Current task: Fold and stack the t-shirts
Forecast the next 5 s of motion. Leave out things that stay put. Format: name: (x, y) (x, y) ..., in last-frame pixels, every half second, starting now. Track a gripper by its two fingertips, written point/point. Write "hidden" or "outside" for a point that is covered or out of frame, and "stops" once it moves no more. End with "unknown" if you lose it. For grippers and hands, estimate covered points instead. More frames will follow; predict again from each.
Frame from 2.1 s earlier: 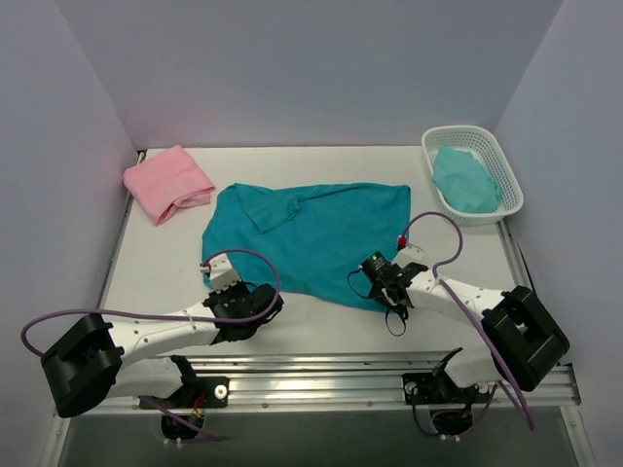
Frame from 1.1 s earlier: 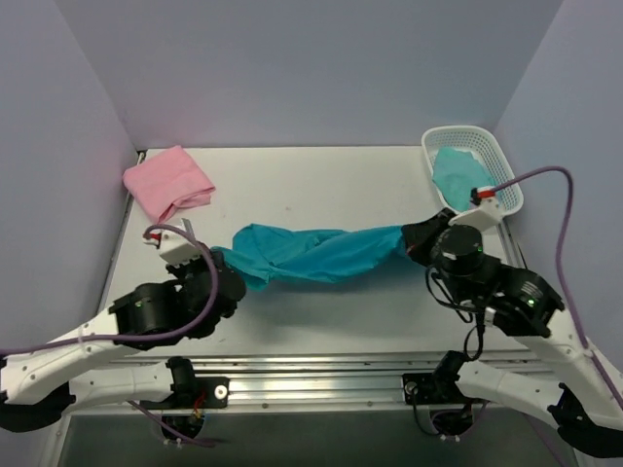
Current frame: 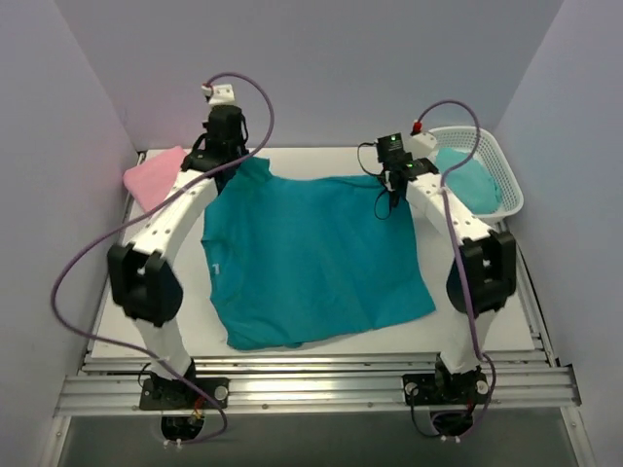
dark teal t-shirt: (312, 256) (318, 251) (322, 247) (322, 247) (322, 247) (322, 245) (324, 235) stops
robot's left gripper: (230, 142)/(230, 142) (240, 151)/(266, 146) (211, 120)/(246, 113) (260, 314)/(294, 312) (254, 331)/(286, 323) (266, 318)/(266, 318) (260, 260)/(281, 254) (249, 258)/(278, 254) (244, 278)/(277, 272) (229, 300)/(259, 292) (252, 286)/(280, 278)
robot's right gripper: (394, 180)/(395, 181) (363, 153)/(389, 171) (377, 136)/(407, 159) (339, 251)/(375, 259) (348, 252)/(384, 262) (350, 252)/(387, 261) (352, 244)/(390, 254) (355, 244)/(392, 254) (350, 246)/(388, 256) stops

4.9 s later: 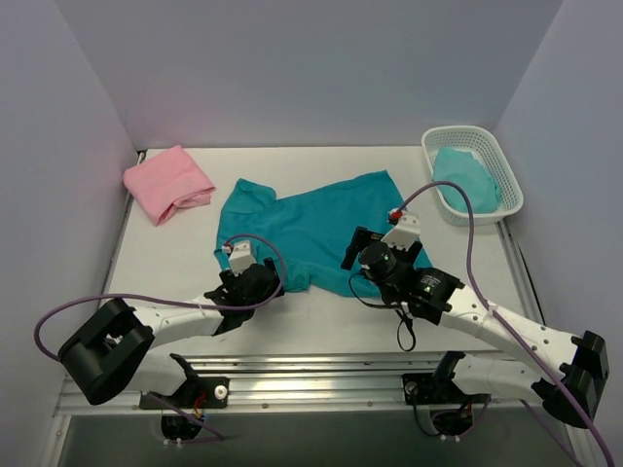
dark teal t-shirt: (325, 236) (326, 236) (327, 236) (327, 236) (327, 236) (327, 236) (326, 239) (325, 246) (323, 252) stops
robot's left gripper: (249, 288)/(278, 280) (263, 278)/(282, 273) (264, 281)/(269, 279) (264, 298)/(269, 297) (243, 306)/(274, 300) (261, 286)/(282, 281) (276, 296)/(276, 296) (265, 303)/(265, 303) (267, 339)/(296, 338) (229, 285)/(260, 275) (243, 242)/(243, 242)
robot's right gripper: (348, 249)/(385, 258) (348, 250)/(385, 259) (348, 249)/(385, 258) (350, 250)/(387, 259) (350, 250)/(387, 259) (349, 252)/(386, 260) (347, 251)/(385, 260) (347, 252)/(384, 261) (348, 254)/(385, 263) (345, 254)/(382, 262) (360, 225)/(362, 225)

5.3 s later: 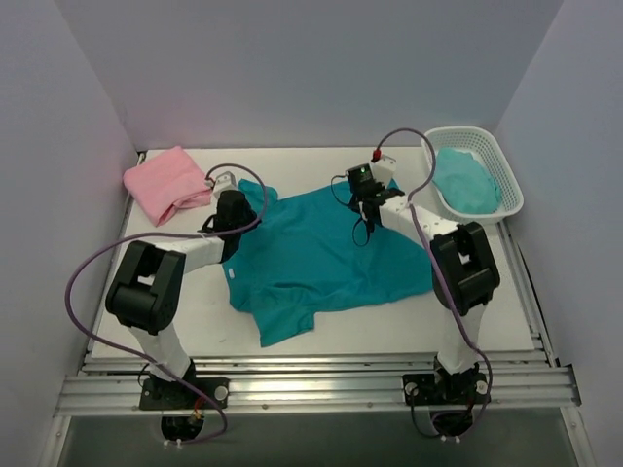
dark teal t-shirt: (323, 253) (323, 252) (321, 248) (317, 243) stops
robot's left gripper: (254, 213)/(254, 213) (251, 205)/(251, 205) (262, 172)/(262, 172) (262, 162)/(272, 156) (239, 117)/(259, 106) (266, 258)/(294, 252) (246, 330)/(276, 325) (246, 307)/(275, 300) (231, 321)/(261, 312) (238, 322)/(267, 311) (246, 318)/(274, 309)
robot's right gripper: (360, 204)/(362, 204) (364, 188)/(366, 189) (372, 180)/(374, 181) (375, 184)/(383, 190) (365, 182)/(373, 186) (395, 234)/(405, 239) (393, 267)/(422, 283) (361, 267)/(391, 281) (407, 253)/(434, 275) (402, 296)/(427, 313) (409, 288)/(429, 305)

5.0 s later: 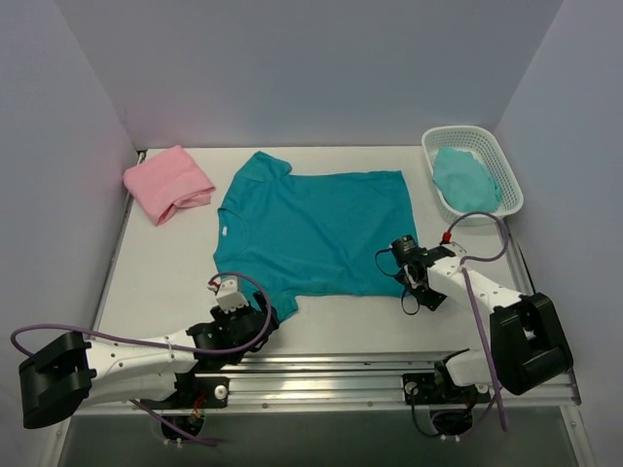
dark teal t-shirt: (316, 240) (316, 240) (317, 240) (317, 242) (315, 245) (312, 245) (314, 239) (319, 237) (317, 236) (316, 222) (315, 206)
robot's left gripper: (246, 318)/(274, 310) (248, 318)/(276, 309) (243, 323)/(266, 313) (263, 320)/(263, 320) (250, 312)/(250, 312) (233, 309)/(233, 309) (231, 279)/(231, 279) (249, 248)/(249, 248) (245, 243)/(245, 243) (244, 239)/(244, 239) (247, 195)/(250, 173)
robot's right gripper: (411, 285)/(431, 302) (421, 290)/(423, 292) (420, 289)/(422, 290) (420, 287)/(421, 289) (426, 286)/(427, 288) (433, 282)/(435, 283) (427, 260)/(429, 261) (420, 240)/(421, 241) (410, 228)/(411, 229) (407, 235)/(409, 236) (404, 233)/(412, 238)

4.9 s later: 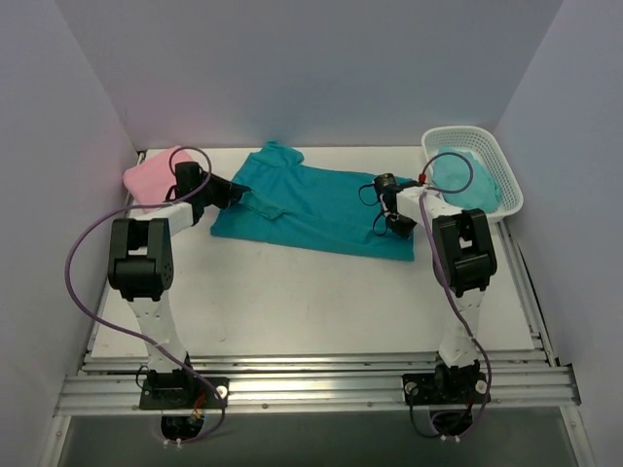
dark teal t-shirt: (315, 206) (312, 205) (311, 207) (311, 207) (312, 207) (315, 205) (322, 216) (331, 224) stops
robot's left gripper: (247, 190)/(248, 188) (251, 156)/(248, 131) (223, 145)/(223, 119) (228, 189)/(242, 168) (227, 218)/(245, 200) (225, 229)/(246, 211) (223, 255)/(245, 236) (208, 254)/(233, 234) (213, 242)/(240, 223) (203, 249)/(230, 229) (198, 255)/(226, 235)
robot's right gripper: (406, 235)/(409, 236) (392, 227)/(415, 242) (396, 224)/(420, 240) (384, 210)/(390, 213) (376, 227)/(377, 228) (400, 235)/(402, 237) (410, 236)/(411, 237) (416, 244)/(427, 256) (306, 197)/(334, 205) (264, 245)/(289, 243) (261, 244)/(279, 243)

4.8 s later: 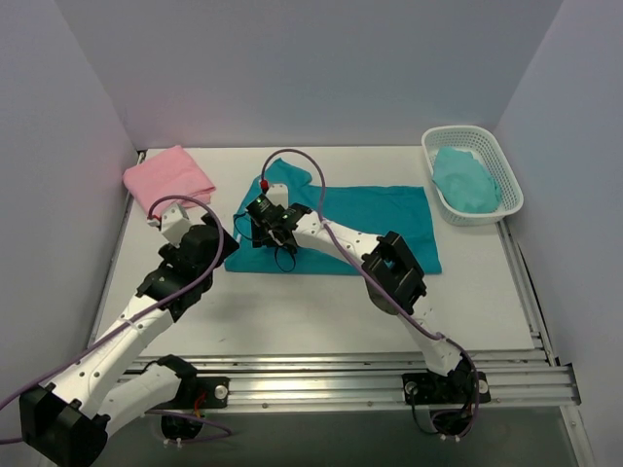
dark teal t-shirt: (331, 224) (331, 224) (331, 224) (332, 224) (339, 220) (353, 210) (360, 206) stops
robot's left gripper: (199, 255)/(226, 235) (199, 255)/(226, 236) (200, 255)/(228, 236) (231, 271)/(258, 258) (242, 260)/(266, 248) (245, 260)/(268, 248) (251, 263)/(275, 252) (246, 268)/(271, 256) (241, 271)/(266, 259) (237, 273)/(263, 262) (235, 274)/(261, 262)
robot's right gripper: (261, 242)/(283, 241) (263, 263)/(281, 261) (272, 252)/(290, 250) (274, 247)/(292, 246) (284, 238)/(302, 238) (308, 199)/(324, 203) (314, 181)/(332, 186) (312, 163)/(329, 169) (302, 183)/(319, 189) (305, 193)/(321, 198) (307, 193)/(323, 198)

